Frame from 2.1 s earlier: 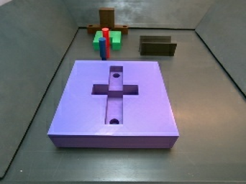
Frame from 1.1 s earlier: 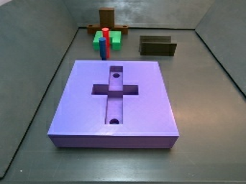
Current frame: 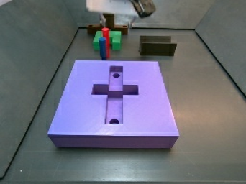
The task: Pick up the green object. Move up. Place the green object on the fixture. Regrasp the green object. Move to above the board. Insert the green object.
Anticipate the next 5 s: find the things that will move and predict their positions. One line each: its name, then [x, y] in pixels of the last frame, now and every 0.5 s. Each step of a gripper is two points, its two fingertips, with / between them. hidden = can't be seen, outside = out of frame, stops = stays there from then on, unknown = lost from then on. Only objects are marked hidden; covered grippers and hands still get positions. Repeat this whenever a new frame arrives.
green U-shaped block: [107, 40] [107, 40] [107, 40] [107, 40] [109, 39] [111, 39] [113, 39] [113, 36] [114, 26] [123, 17] [134, 16]
gripper: [127, 32]/[105, 30] [129, 41]/[107, 39] [129, 47]/[108, 46] [129, 47]/[108, 46] [124, 46]/[115, 46] [125, 46]/[115, 46] [127, 46]/[117, 46] [127, 43]/[118, 43] [128, 33]/[118, 32] [139, 23]/[128, 22] [150, 18]/[138, 18]

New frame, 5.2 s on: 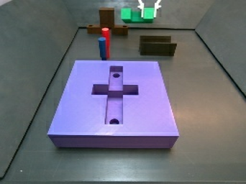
green U-shaped block: [138, 16] [148, 20] [153, 28] [156, 34] [159, 34] [161, 34] [162, 34] [160, 37] [160, 39] stops
gripper: [155, 17]/[143, 17] [168, 11]/[155, 13] [170, 26]/[159, 28] [173, 33]/[162, 33] [180, 26]/[169, 27] [183, 27]/[172, 29] [179, 31]/[168, 32] [185, 33]/[160, 34] [185, 33]/[160, 35] [182, 32]/[157, 32] [186, 17]/[163, 16]

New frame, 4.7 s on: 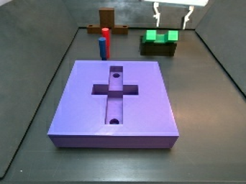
gripper: [182, 28]/[158, 27] [189, 7]/[166, 6] outside/[171, 2] outside [187, 6]/[161, 4] [185, 20]/[160, 18] [185, 27]/[160, 23] [185, 31]/[161, 28] [181, 35]/[158, 31] [181, 39]/[158, 36] [175, 38]/[165, 37]

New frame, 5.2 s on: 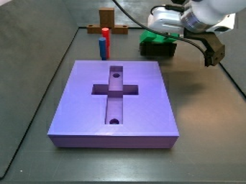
green U-shaped block: [158, 38] [158, 36] [161, 21] [163, 6] hidden hidden hidden hidden [116, 5] [119, 33] [112, 58]
gripper: [174, 38]/[164, 37] [174, 37]/[164, 36] [174, 38]/[164, 37] [181, 12]/[170, 10] outside outside outside outside outside [151, 17]/[129, 18] [141, 50]/[121, 51]

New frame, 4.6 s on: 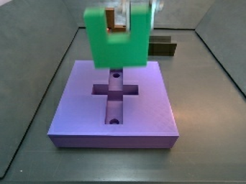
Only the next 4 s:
green U-shaped block: [118, 39] [111, 63] [108, 71] [114, 72] [113, 70] [112, 69] [112, 69] [113, 70] [114, 71]
gripper: [150, 25]/[128, 26] [140, 54]/[120, 55] [137, 63]/[118, 63] [141, 65]/[123, 65] [141, 63]/[123, 63] [137, 59]/[118, 59] [146, 58]/[128, 59] [143, 60]/[125, 61] [141, 62]/[122, 63]

